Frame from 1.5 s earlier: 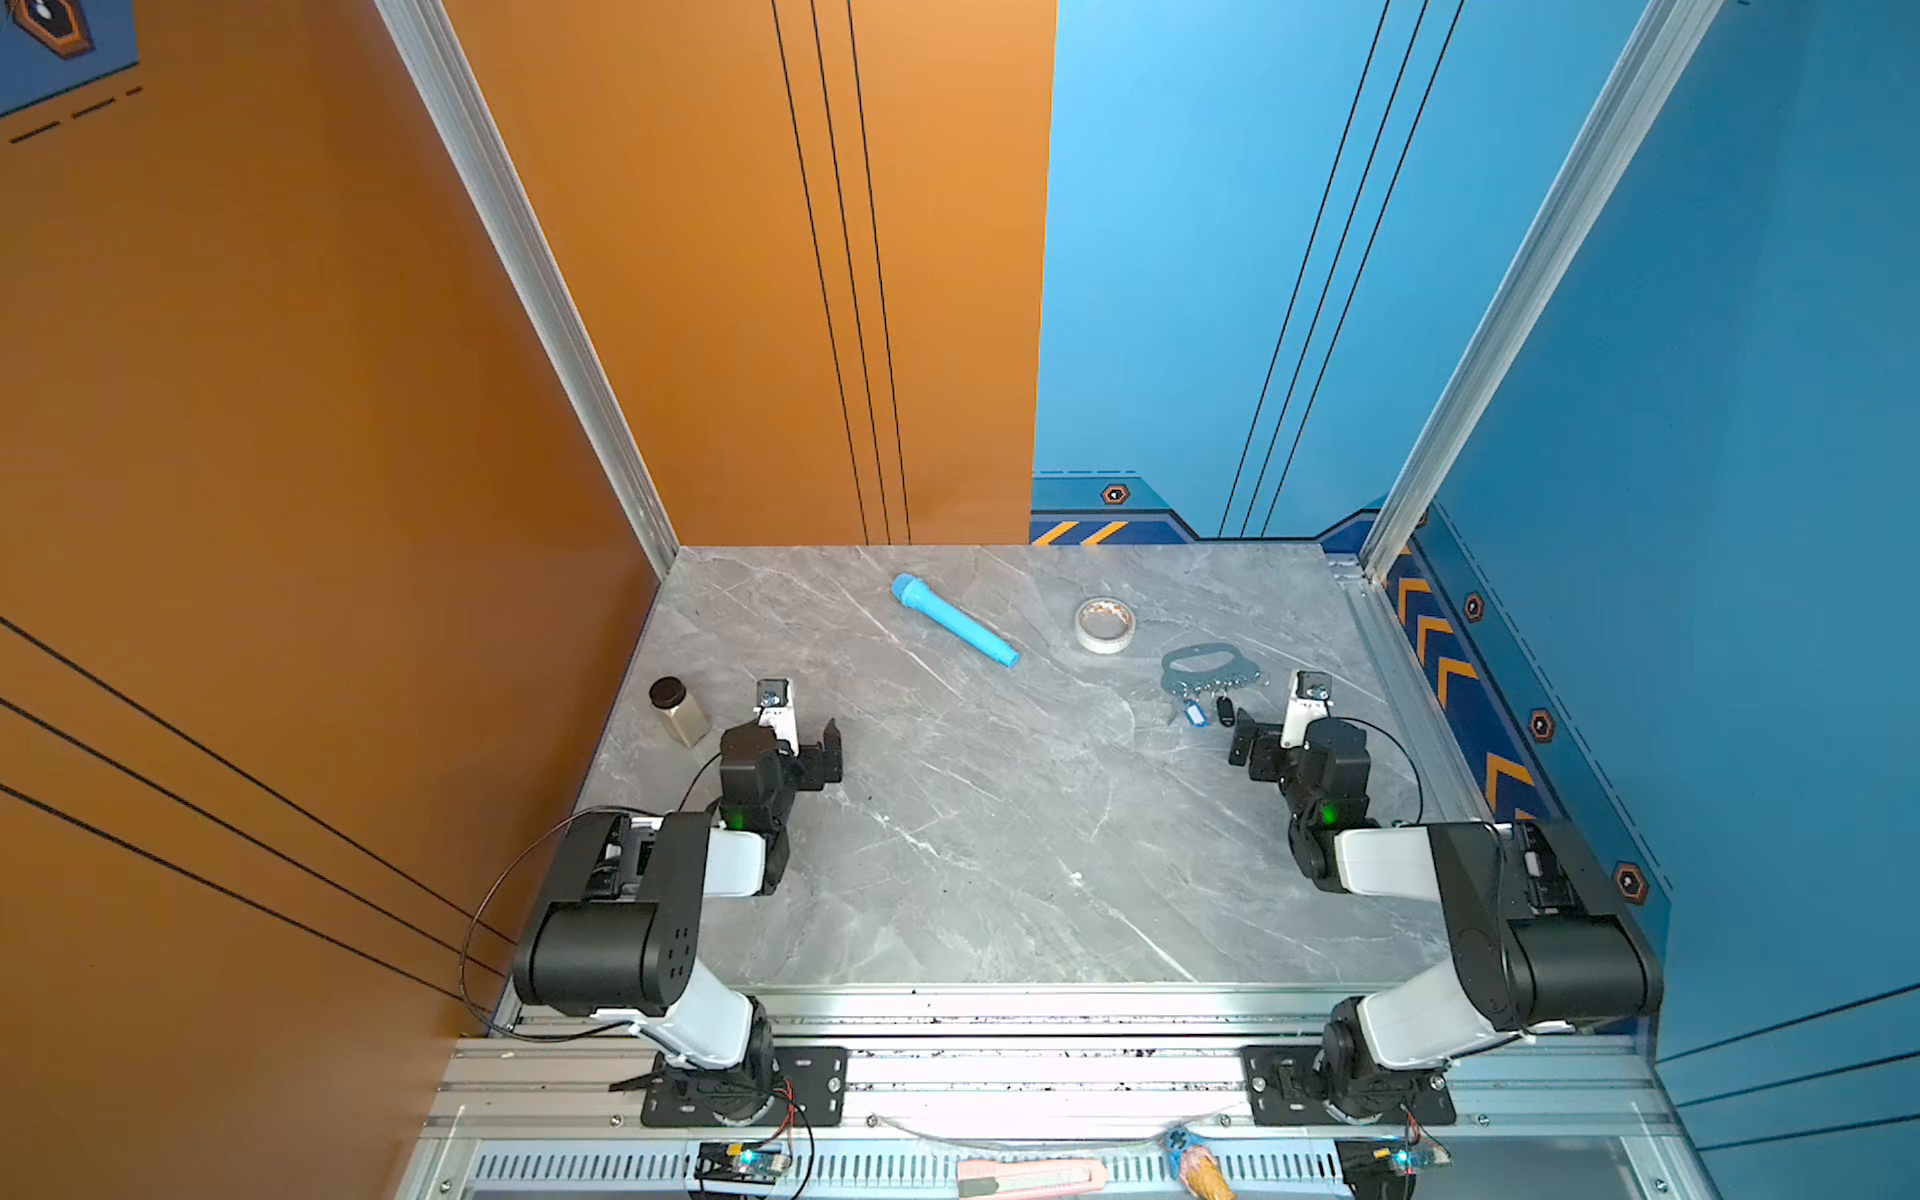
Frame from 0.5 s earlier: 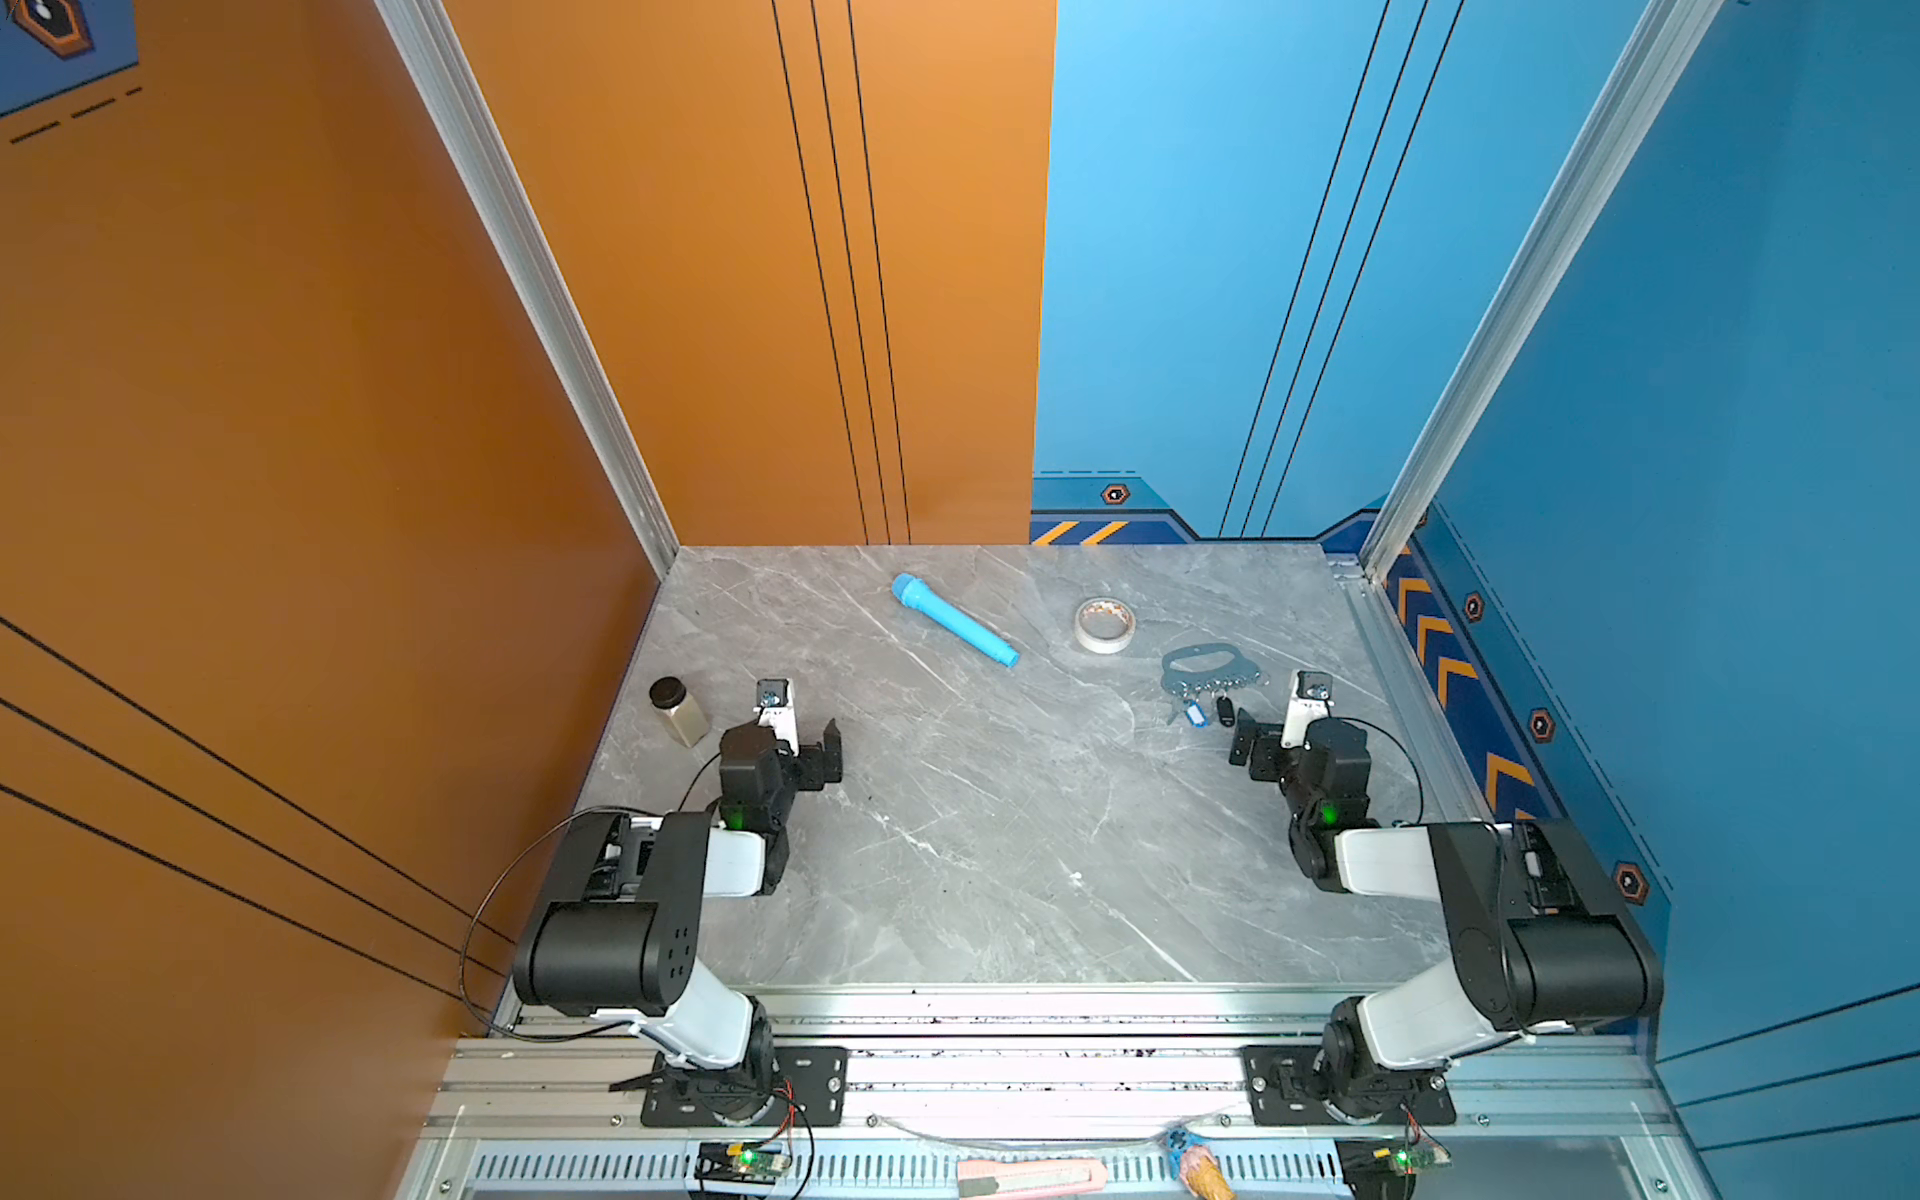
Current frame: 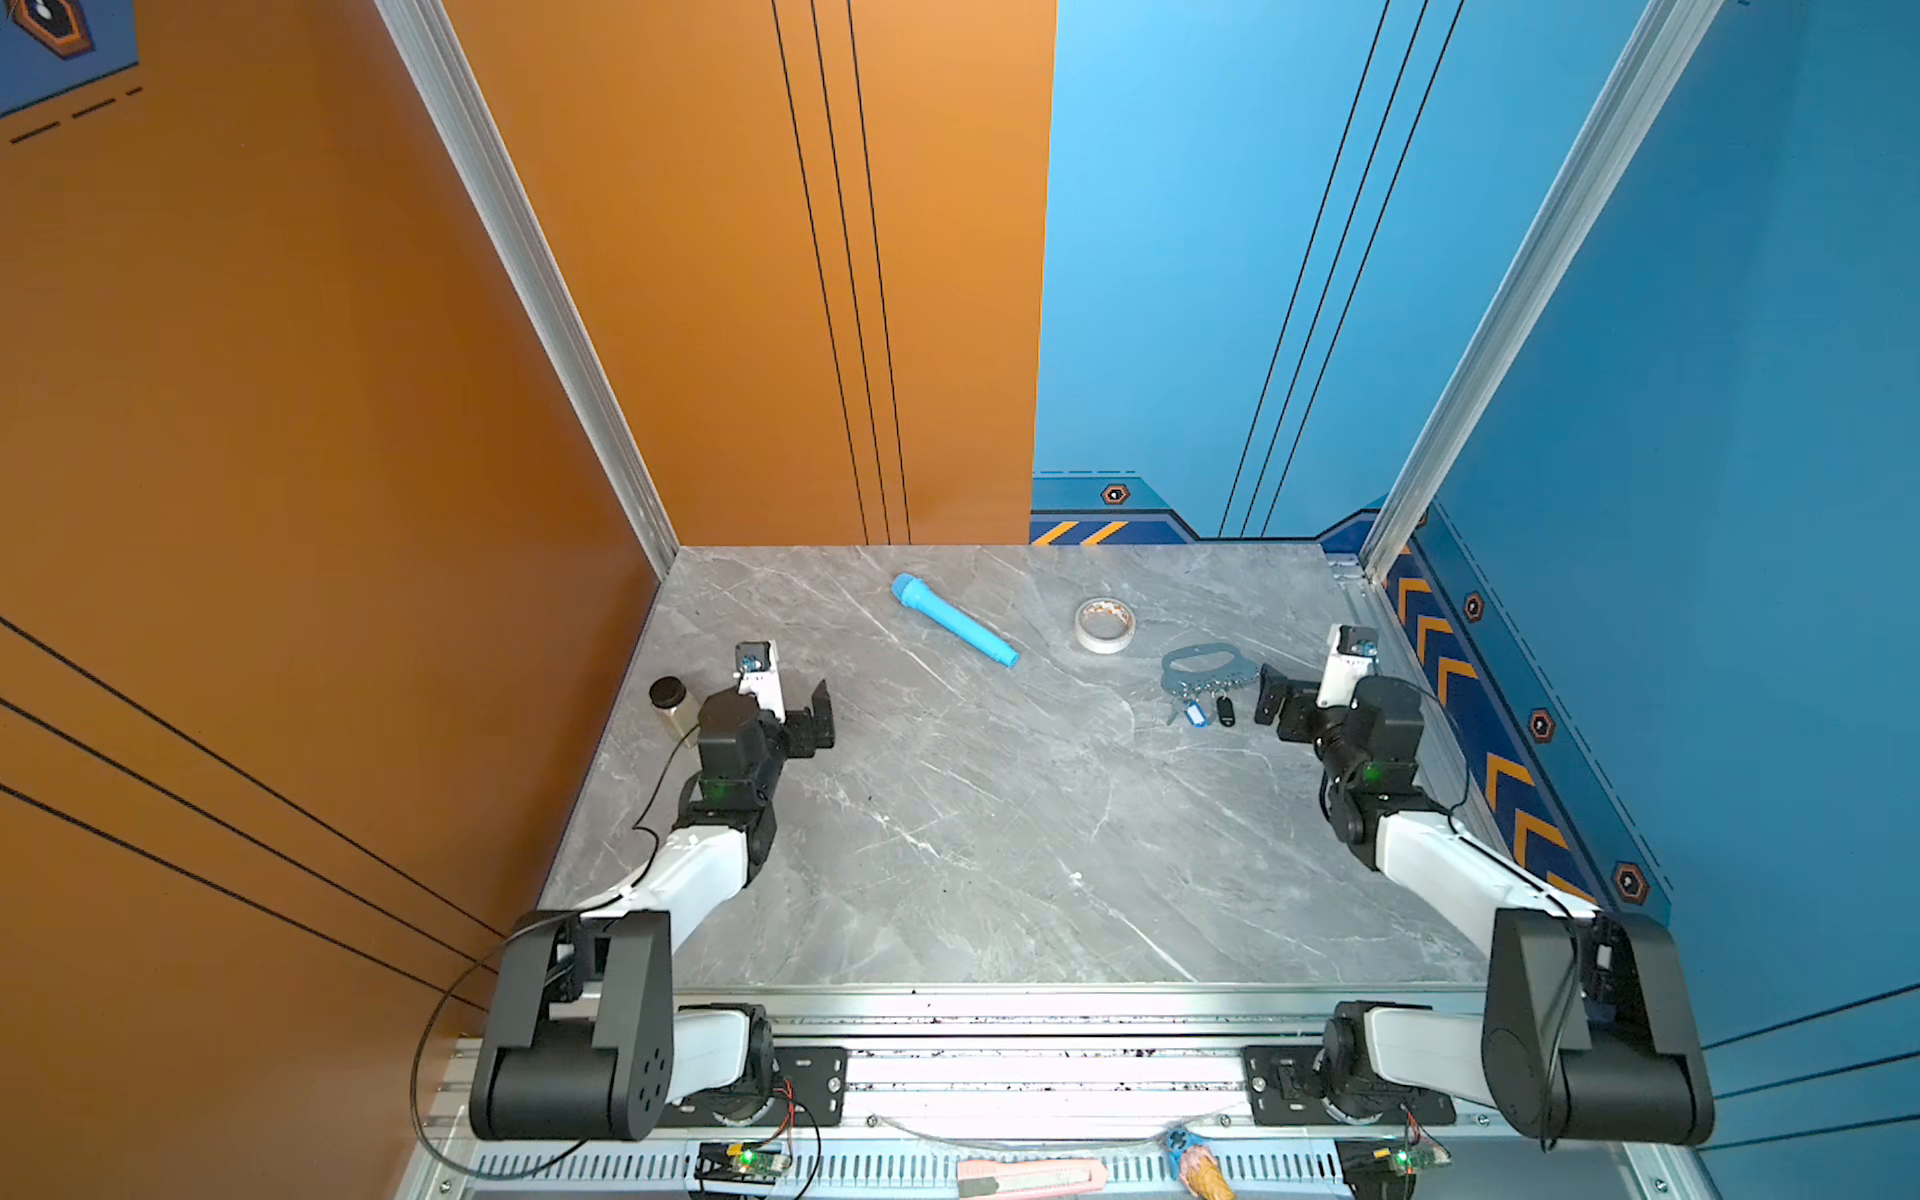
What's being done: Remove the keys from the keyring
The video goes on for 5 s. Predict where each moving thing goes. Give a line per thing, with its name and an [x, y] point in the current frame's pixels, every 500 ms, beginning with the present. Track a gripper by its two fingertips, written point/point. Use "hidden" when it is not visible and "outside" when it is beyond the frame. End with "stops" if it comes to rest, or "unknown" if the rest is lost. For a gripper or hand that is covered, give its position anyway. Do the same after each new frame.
flat metal keyring plate: [1209, 666] [1209, 666] [1209, 666] [1209, 666] [1205, 671] [1182, 708] [1137, 748] [1090, 778] [1080, 782] stops
key with blue tag: [1191, 711] [1191, 711] [1191, 711] [1191, 711] [1191, 714] [1191, 753] [1148, 791] [1102, 824] [1083, 834] [1078, 836] [1067, 839]
key with black tag: [1224, 711] [1224, 711] [1224, 711] [1224, 711] [1224, 712] [1220, 729] [1165, 776] [1114, 814] [1095, 825] [1090, 828] [1080, 836]
robot's left gripper: [752, 685]/[824, 684] [823, 673]/[890, 666] [914, 691]/[974, 684] [925, 684]/[984, 676] [924, 691]/[983, 684] [920, 695]/[980, 687] [920, 724]/[980, 714] [933, 758]/[995, 748] [973, 796]/[1038, 785] [1008, 821]/[1069, 799] [1013, 811]/[1069, 785]
robot's right gripper: [1266, 668]/[1341, 675] [1253, 632]/[1319, 654] [1238, 641]/[1290, 667] [1233, 660]/[1275, 678] [1220, 664]/[1259, 680] [1201, 697]/[1232, 710] [1140, 752]/[1169, 765] [1066, 795]/[1096, 805] [1121, 719]/[1170, 734] [1111, 734]/[1147, 740] [1087, 756]/[1120, 760]

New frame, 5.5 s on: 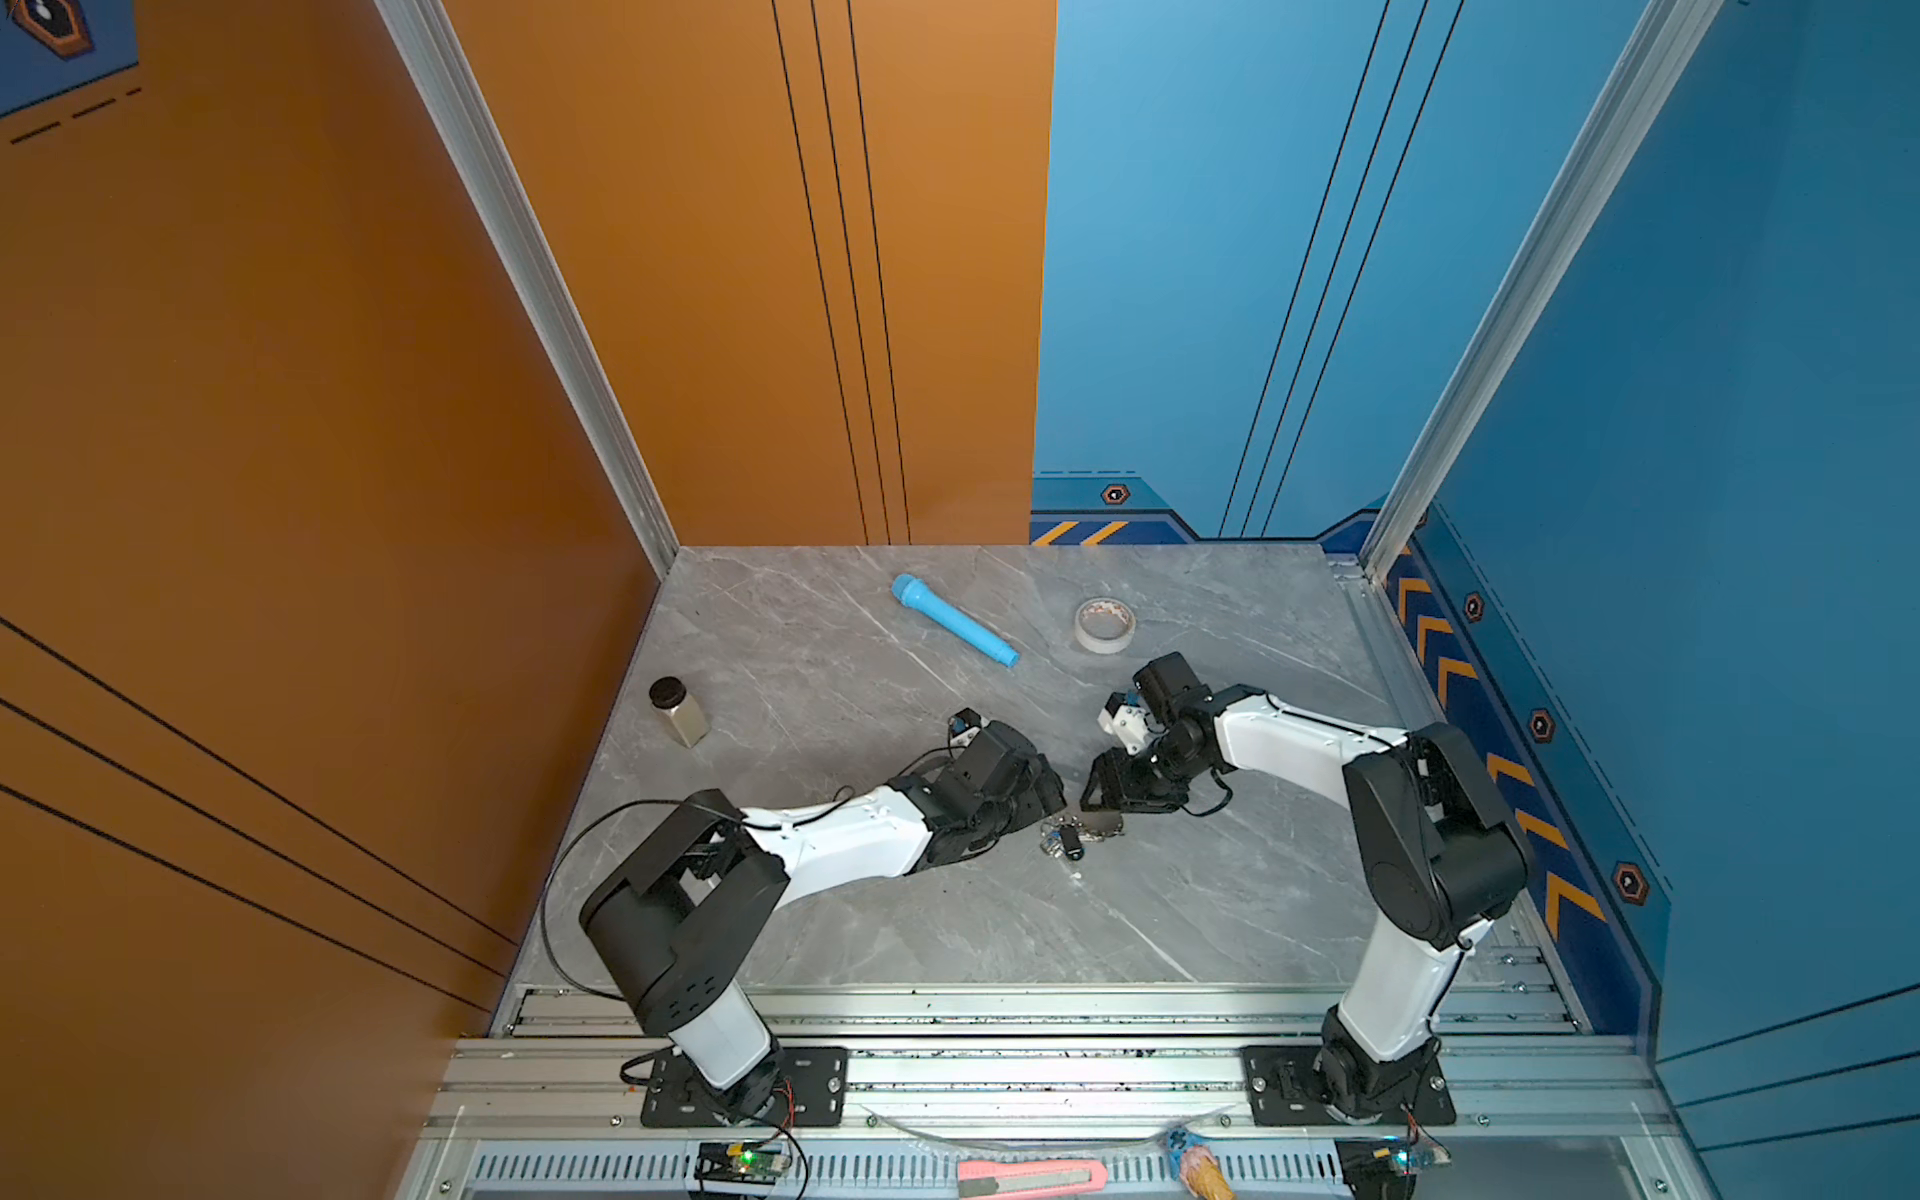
flat metal keyring plate: [1080, 801] [1045, 822] [1051, 822] [1053, 821] [1051, 810] [1048, 795] [1052, 786] [1060, 777] [1052, 690] [1049, 626] [1055, 599]
key with blue tag: [1056, 843] [1011, 858] [1010, 857] [1007, 849] [1010, 837] [1019, 826] [1023, 819] [1027, 805] [1017, 705] [1009, 650] [1006, 638]
key with black tag: [1071, 843] [1017, 852] [1017, 852] [1015, 850] [1024, 840] [1045, 829] [1050, 825] [1047, 819] [1033, 718] [1026, 656] [1023, 635]
robot's left gripper: [1002, 811]/[1058, 783] [985, 843]/[1033, 812] [988, 844]/[1028, 814] [1003, 816]/[1035, 787] [1007, 802]/[1033, 779] [1021, 785]/[1042, 767] [1032, 773]/[1036, 770] [1038, 775]/[1038, 775] [1032, 682]/[1032, 682] [1020, 614]/[1020, 614] [1018, 592]/[1018, 592]
robot's right gripper: [1082, 808]/[1116, 810] [1060, 795]/[1097, 800] [1059, 775]/[1094, 781] [1049, 784]/[1076, 787] [1051, 792]/[1072, 795] [1056, 793]/[1075, 797] [1061, 793]/[1079, 797] [1069, 773]/[1092, 780] [1095, 702]/[1120, 714] [1071, 639]/[1081, 649] [1058, 622]/[1059, 624]

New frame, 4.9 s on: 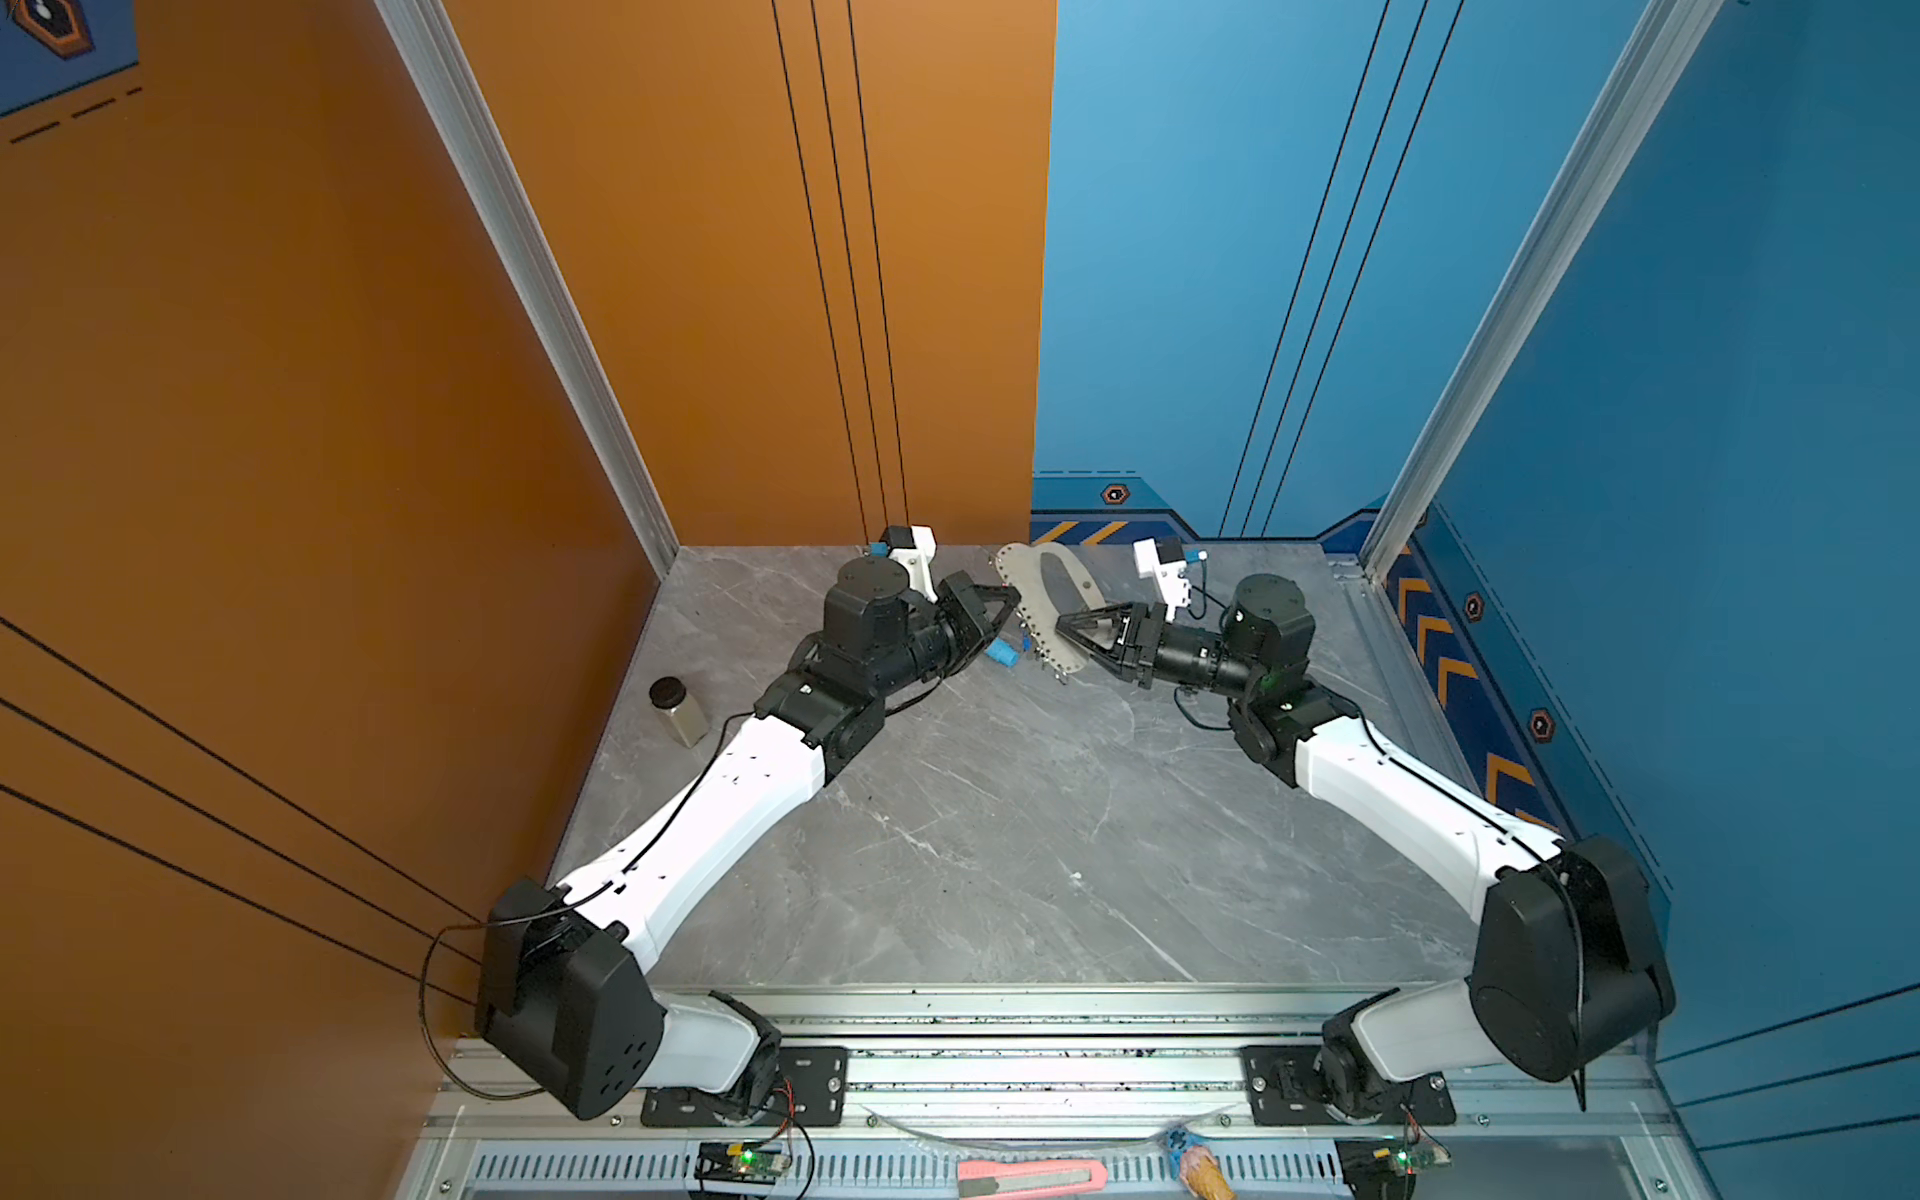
key with blue tag: [1002, 645] [1018, 620] [1026, 612] [1017, 639] stops
robot's left gripper: [1019, 596]/[1019, 596] [999, 601]/[1022, 580] [975, 607]/[1009, 608] [976, 619]/[1004, 637] [997, 619]/[1021, 646] [1020, 635]/[1036, 656] [1022, 627]/[1039, 648] [1006, 613]/[1030, 639] [1020, 629]/[1031, 641] stops
robot's right gripper: [1058, 623]/[1060, 628] [1067, 622]/[1067, 622] [1094, 594]/[1094, 594] stops

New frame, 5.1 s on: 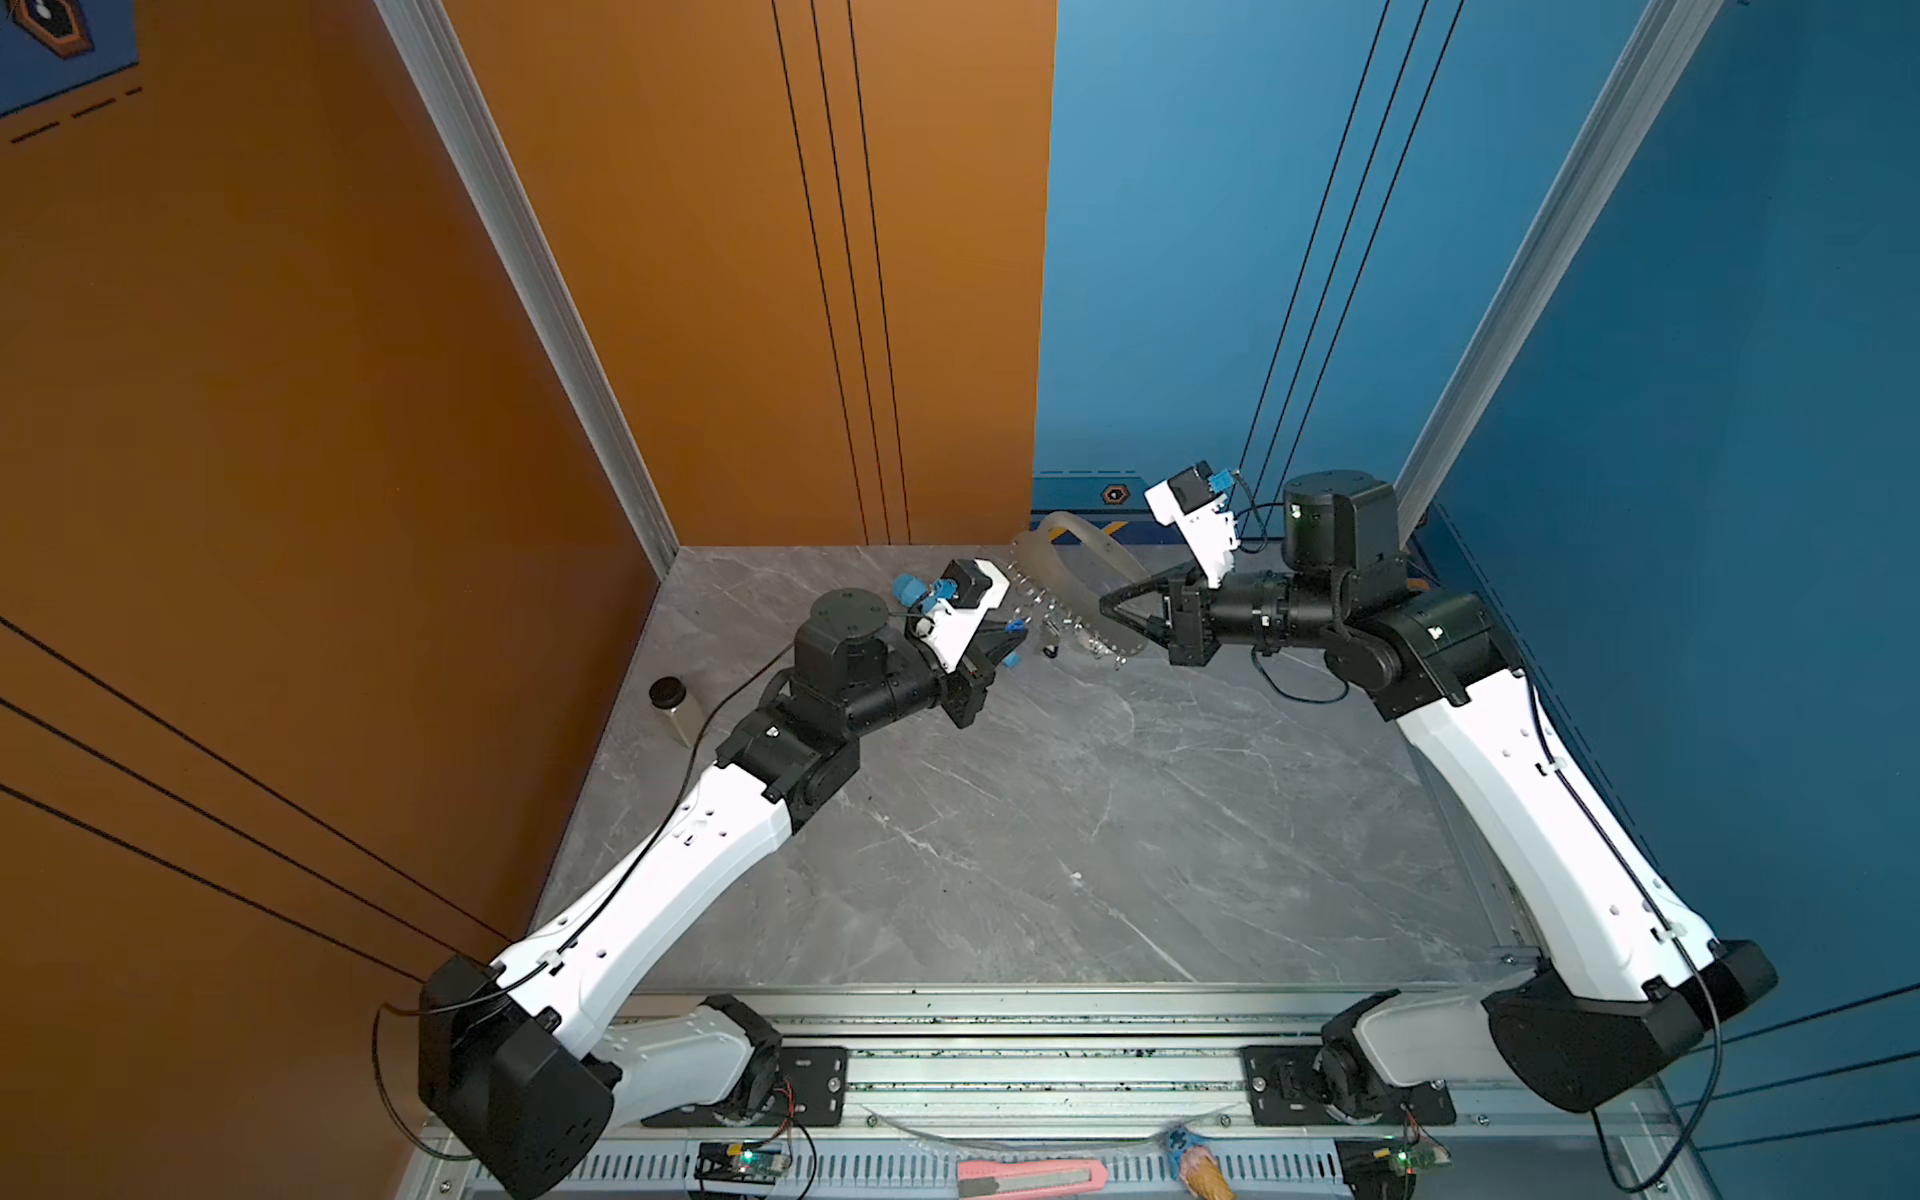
flat metal keyring plate: [1080, 585] [1059, 633] [1033, 683] [969, 719] [969, 742] [983, 765] [988, 767] [978, 767] [978, 751] stops
key with blue tag: [1014, 642] [999, 645] [987, 657] [967, 690] [975, 706] stops
key with black tag: [1050, 642] [1020, 684] [999, 696] [967, 740] [970, 749] [986, 773] [986, 768] [966, 775] [963, 761] stops
robot's left gripper: [1023, 633]/[1024, 634] [987, 634]/[988, 635] [972, 669]/[973, 671] [976, 698]/[977, 699] [971, 723]/[972, 724] [972, 719]/[972, 720] [971, 715]/[972, 717] [967, 712]/[968, 714] stops
robot's right gripper: [1104, 605]/[1104, 605] [1075, 647]/[1083, 642] [1072, 680]/[1090, 666] [1025, 730]/[1036, 708] [997, 730]/[1004, 710] [983, 740]/[987, 721] [980, 737]/[983, 719] stops

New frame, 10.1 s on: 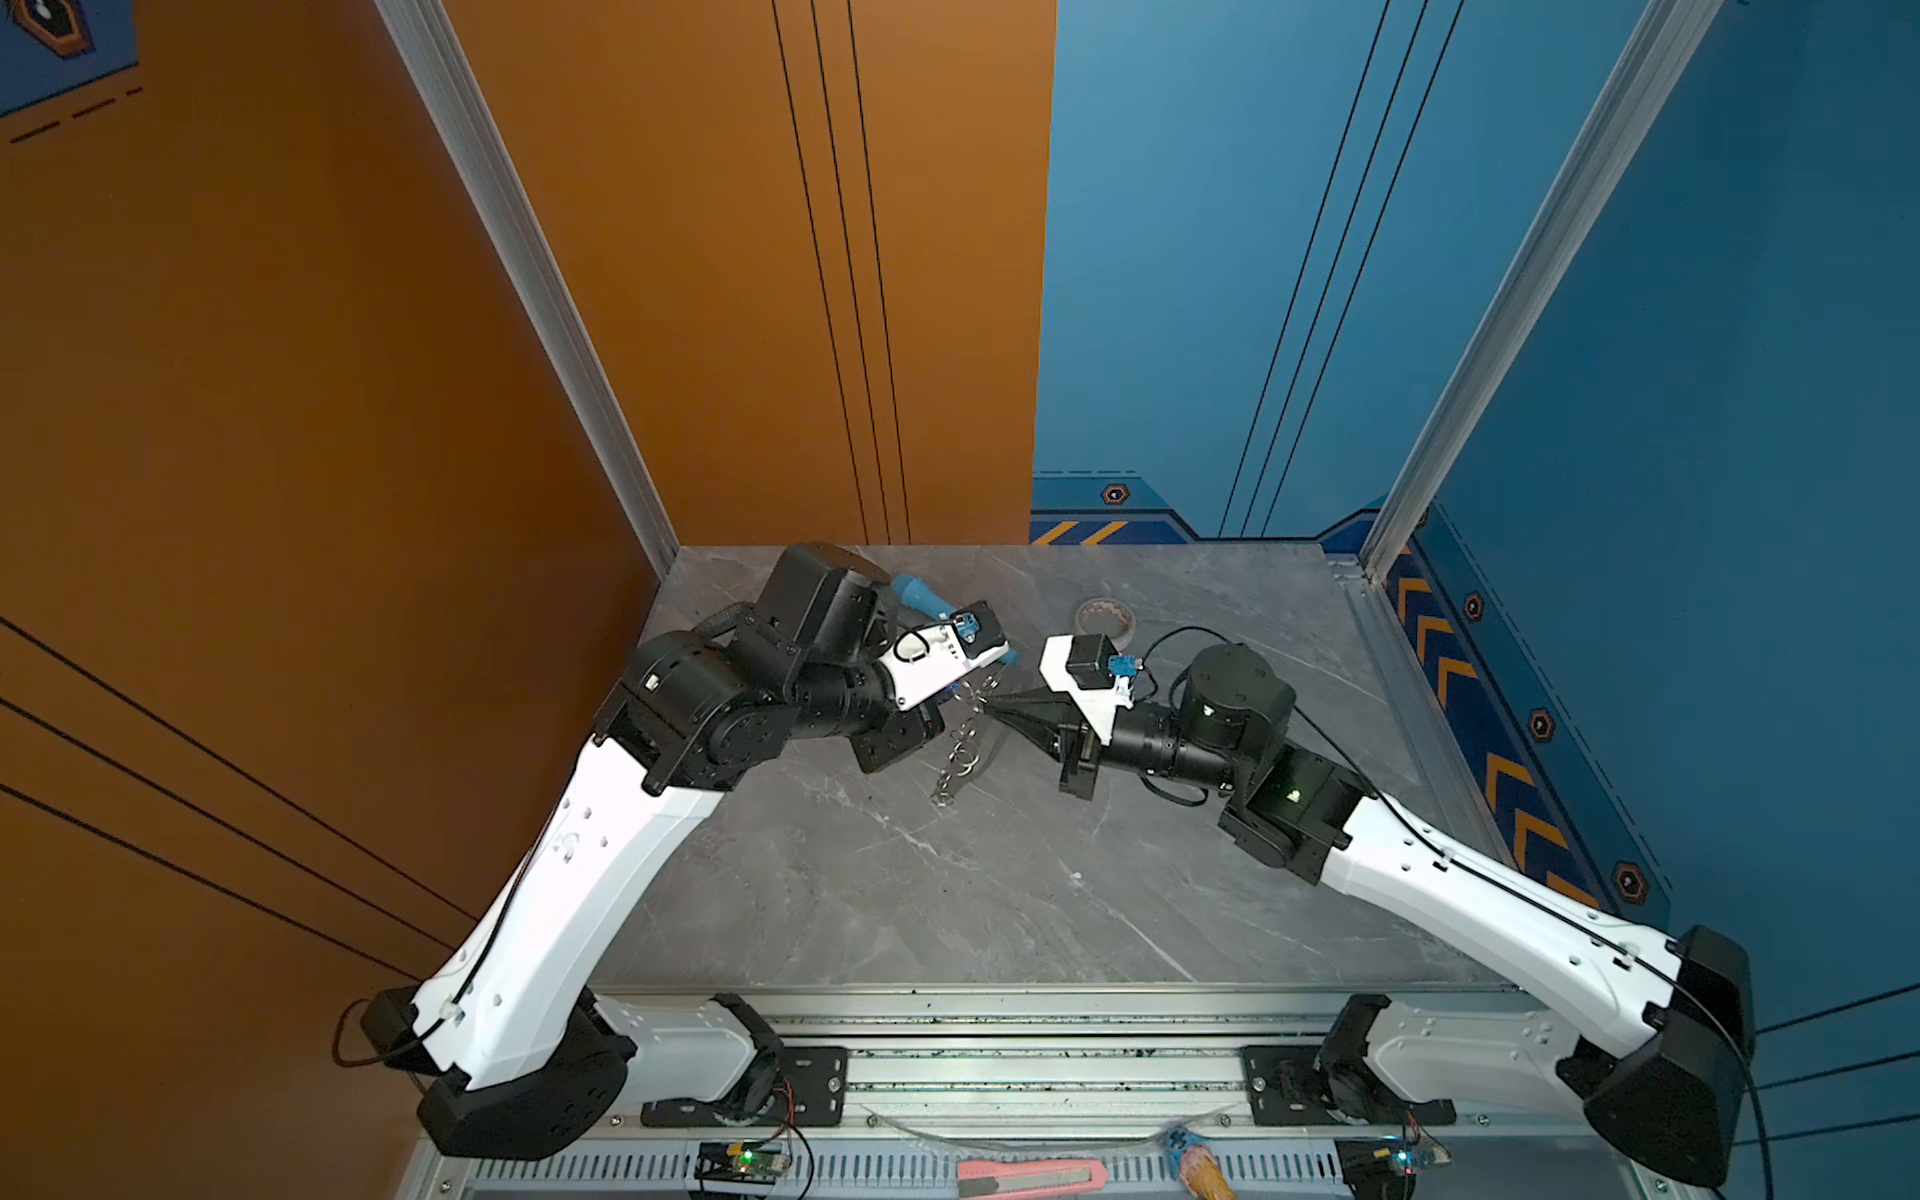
robot's right gripper: [986, 706]/[986, 705] [988, 694]/[989, 693] [999, 671]/[1000, 671] [1005, 667]/[1006, 666] [1003, 667]/[1003, 666] [1000, 672]/[1001, 671] [1001, 665]/[1002, 664] [1004, 666]/[1005, 666] [1000, 679]/[1001, 679] stops

